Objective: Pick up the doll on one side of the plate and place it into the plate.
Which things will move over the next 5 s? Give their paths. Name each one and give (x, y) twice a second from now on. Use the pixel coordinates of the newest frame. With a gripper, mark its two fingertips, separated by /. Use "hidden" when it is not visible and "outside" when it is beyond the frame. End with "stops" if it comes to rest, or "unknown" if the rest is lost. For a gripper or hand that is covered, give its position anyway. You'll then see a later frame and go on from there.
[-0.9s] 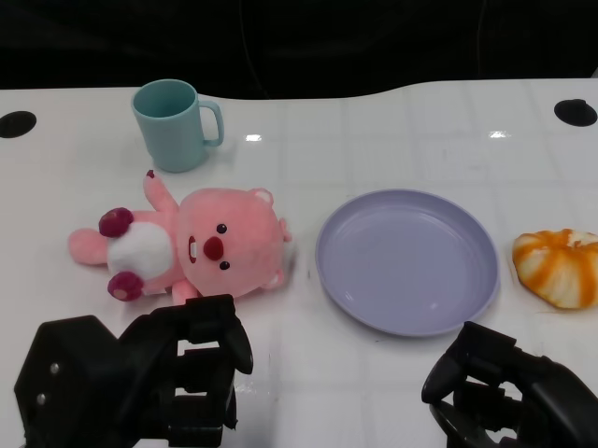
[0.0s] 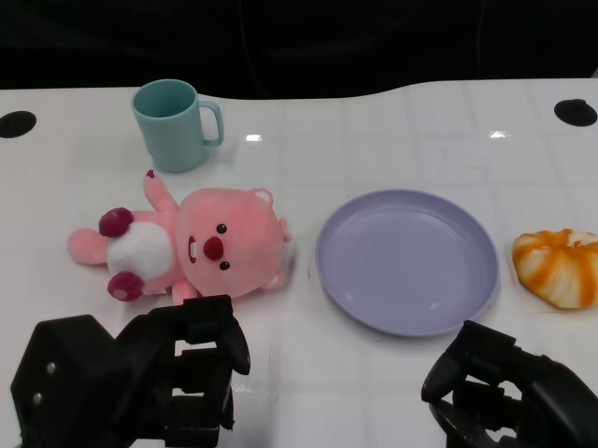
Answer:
pink plush doll: (192, 245) (192, 245) (192, 245) (192, 245) (192, 245) (191, 242) (190, 238) (190, 234) (190, 237) (190, 242) (202, 231)
left gripper: (230, 375)/(246, 372) (227, 349)/(252, 342) (238, 328)/(255, 286) (211, 296)/(217, 197) (179, 280)/(181, 156) (171, 278)/(172, 166) (168, 278)/(170, 186) (165, 278)/(169, 205) (160, 284)/(168, 212) (153, 291)/(167, 215) (161, 282)/(176, 199)
right gripper: (433, 404)/(425, 398) (431, 404)/(423, 398) (426, 406)/(418, 401) (426, 407)/(419, 401) (431, 405)/(424, 399) (432, 407)/(425, 401) (432, 410)/(425, 404) (432, 413)/(425, 406) (430, 415)/(423, 408) stops

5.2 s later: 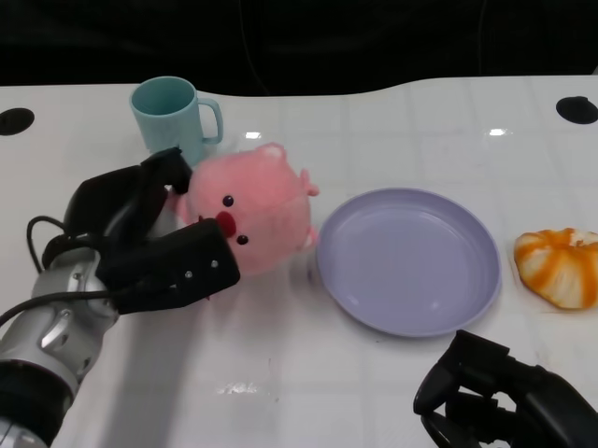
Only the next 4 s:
pink plush doll: (210, 220) (294, 206) (372, 219) (401, 239) (400, 259) stops
left gripper: (168, 273)/(183, 187) (250, 257)/(273, 164) (323, 261)/(347, 175) (350, 267)/(382, 175) (339, 262)/(383, 154) (326, 238)/(358, 139) (311, 241)/(325, 176) (278, 294)/(290, 258) (245, 347)/(256, 341)
right gripper: (424, 417)/(418, 410) (420, 420)/(414, 413) (408, 428)/(401, 422) (402, 432)/(394, 425) (406, 429)/(398, 422) (412, 425)/(405, 418) (414, 423)/(408, 417) (417, 420)/(411, 414) (420, 417)/(414, 411)

